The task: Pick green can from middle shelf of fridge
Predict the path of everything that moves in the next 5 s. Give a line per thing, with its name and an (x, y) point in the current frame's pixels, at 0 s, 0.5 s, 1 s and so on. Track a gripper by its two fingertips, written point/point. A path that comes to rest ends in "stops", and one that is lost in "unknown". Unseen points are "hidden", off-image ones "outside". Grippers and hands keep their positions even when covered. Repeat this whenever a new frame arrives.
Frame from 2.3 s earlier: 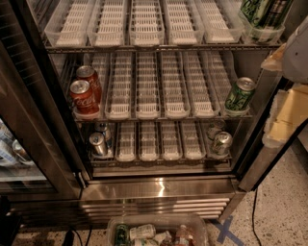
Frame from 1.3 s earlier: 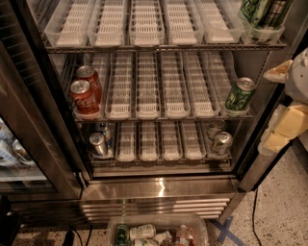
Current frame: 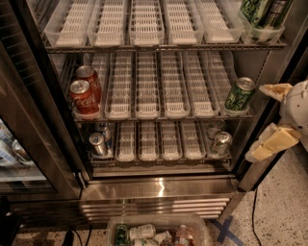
robot gripper: (248, 158)/(260, 88) (240, 160)/(262, 95) (231, 154)/(265, 95) (229, 149)/(268, 93) (227, 144)/(272, 91) (224, 139)/(276, 90) (221, 132)/(280, 91) (219, 131)/(279, 97) (218, 131)/(279, 100) (219, 129)/(276, 100) (222, 119)/(269, 97)

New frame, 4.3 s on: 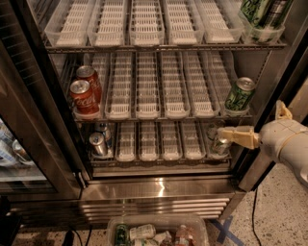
robot gripper: (218, 132)/(279, 101) (221, 122)/(271, 98) (224, 113)/(264, 95) (224, 110)/(264, 93) (224, 106)/(264, 91) (225, 104)/(264, 90) (225, 103)/(262, 91) (225, 101)/(260, 91) (224, 100)/(259, 90) (223, 98)/(257, 90) (222, 97)/(255, 89)

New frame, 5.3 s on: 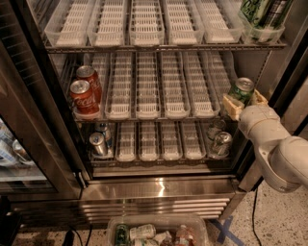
green soda can: (239, 96) (238, 95) (237, 95) (237, 88) (236, 82) (232, 80) (229, 77) (223, 79) (216, 84) (189, 103) (163, 122)
robot gripper: (224, 96)/(253, 90) (224, 95)/(252, 90) (223, 95)/(251, 89) (223, 88)/(252, 82) (222, 83)/(252, 75) (218, 81)/(248, 72) (213, 79)/(244, 68) (208, 81)/(239, 69) (201, 87)/(233, 74) (174, 109)/(202, 89) (147, 131)/(171, 105)

